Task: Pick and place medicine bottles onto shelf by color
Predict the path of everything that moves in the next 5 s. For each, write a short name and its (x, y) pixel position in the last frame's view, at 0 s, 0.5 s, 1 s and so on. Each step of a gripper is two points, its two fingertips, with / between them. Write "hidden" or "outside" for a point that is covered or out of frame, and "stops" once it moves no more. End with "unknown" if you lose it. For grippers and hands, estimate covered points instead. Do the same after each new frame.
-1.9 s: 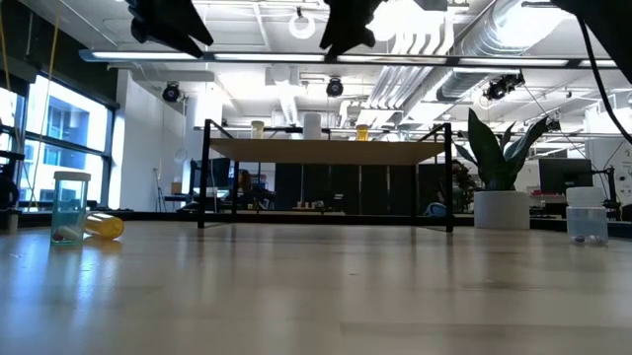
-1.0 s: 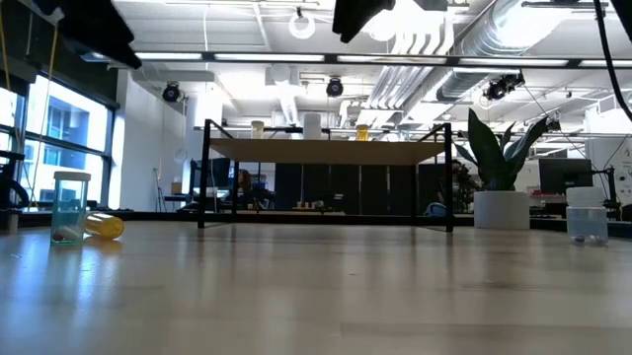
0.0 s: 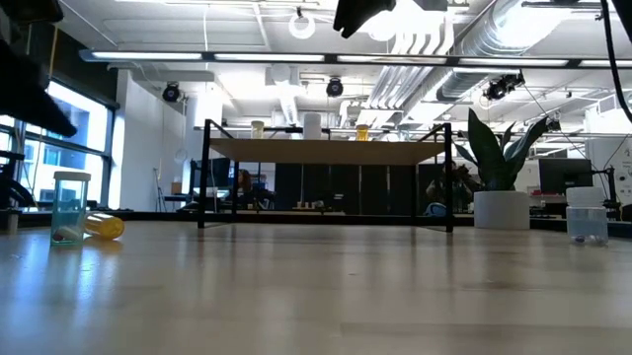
teal pill bottle with white cap: (69, 208) (69, 208) (69, 208) (69, 208) (69, 207) (96, 167) (142, 102) (188, 37) (216, 30) (220, 44) (223, 57)
robot's left gripper: (76, 134)/(59, 116) (49, 188)/(36, 185) (50, 237)/(50, 238) (85, 236)/(99, 235) (92, 238)/(100, 237) (95, 221)/(101, 218) (144, 118)/(147, 108) (210, 66)/(210, 51) (237, 53)/(237, 42) (233, 68)/(232, 62) (236, 84)/(235, 80)
robot's right gripper: (337, 31)/(345, 38) (335, 34)/(342, 41) (335, 36)/(342, 43) (336, 37)/(343, 44) (337, 37)/(343, 44) (335, 35)/(341, 43) outside/(317, 15) outside/(304, 3) outside outside outside/(247, 14)

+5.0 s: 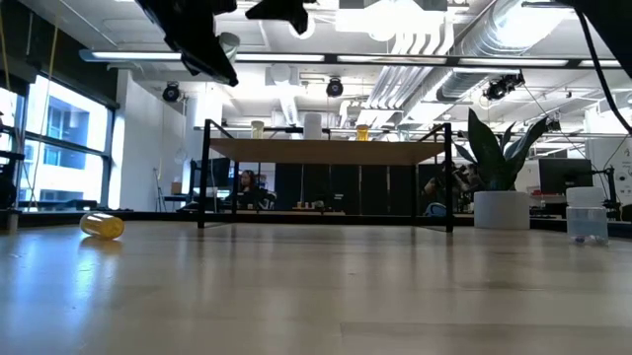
teal pill bottle with white cap: (223, 57) (230, 52) (243, 40) (244, 41) (244, 41) (251, 42) (274, 43) hidden (394, 13) (403, 72) (405, 109)
robot's left gripper: (236, 84)/(235, 80) (243, 78)/(242, 73) (256, 65)/(256, 60) (256, 66)/(256, 60) (256, 66)/(256, 60) (256, 68)/(256, 57) (257, 68)/(259, 56) (251, 69)/(258, 62) stops
robot's right gripper: outside/(247, 14) (241, 10)/(245, 29) (237, 14)/(241, 36) (240, 20)/(242, 34) (240, 23)/(242, 32) (246, 27)/(248, 36) (276, 27)/(279, 35) outside (384, 8)/(387, 12) (396, 68)/(400, 71) (400, 107)/(404, 110)

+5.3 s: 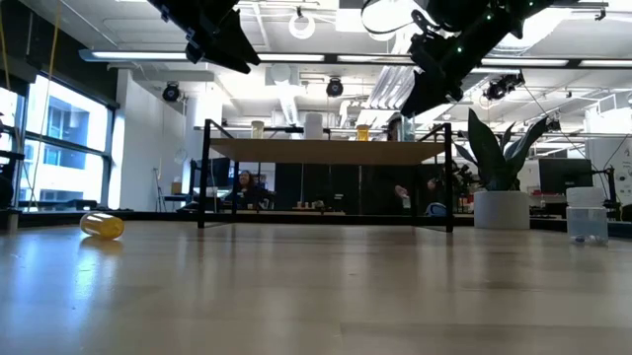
robot's left gripper: (249, 71)/(258, 64) (249, 71)/(258, 64) (249, 71)/(258, 64) (249, 71)/(258, 64) (249, 71)/(258, 64) (249, 71)/(258, 64) (241, 67)/(251, 64) (231, 54)/(240, 53) (225, 59)/(233, 58) stops
robot's right gripper: (402, 116)/(406, 118) (403, 121)/(407, 123) (402, 123)/(407, 125) (401, 122)/(407, 125) (403, 117)/(409, 120) (405, 100)/(411, 103) (374, 25)/(380, 33) outside (335, 58)/(346, 65) (320, 105)/(332, 109) (324, 118)/(337, 121)

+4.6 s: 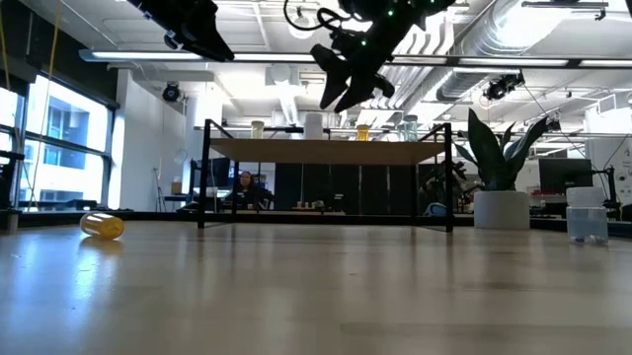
robot's left gripper: (225, 59)/(233, 58) (225, 59)/(233, 58) (225, 59)/(233, 58) (223, 55)/(230, 53) (235, 37)/(238, 25) (237, 15)/outside (237, 9)/outside outside stops
robot's right gripper: (322, 108)/(334, 112) (324, 121)/(337, 124) (322, 121)/(334, 124) (334, 90)/(347, 95) (371, 49)/(381, 56) (431, 68)/(438, 74) (489, 89)/(500, 99) (550, 100)/(563, 112) outside outside outside

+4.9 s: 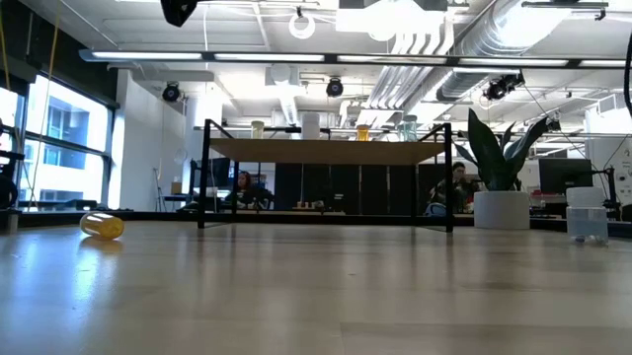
pale yellow pill bottle: hidden hidden hidden hidden hidden hidden hidden hidden hidden (504, 23) (369, 12)
robot's left gripper: outside outside outside outside outside outside outside outside outside outside (246, 16)/outside
robot's right gripper: outside outside outside outside outside outside outside outside outside outside/(607, 16) outside/(376, 16)

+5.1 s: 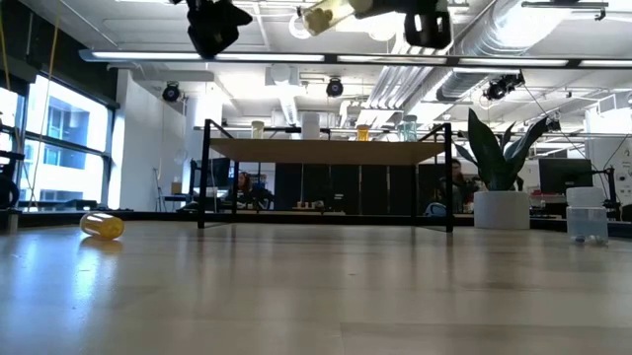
pale yellow pill bottle: (335, 10) (308, 0) hidden hidden hidden hidden hidden hidden (310, 2) (282, 3) (258, 15)
robot's left gripper: (249, 21)/outside (270, 26)/outside outside (312, 8)/outside (322, 9)/outside outside outside outside (324, 17)/(325, 3) outside (243, 7)/(247, 1)
robot's right gripper: outside/(359, 13) outside outside outside outside outside outside outside/(331, 0) outside outside outside

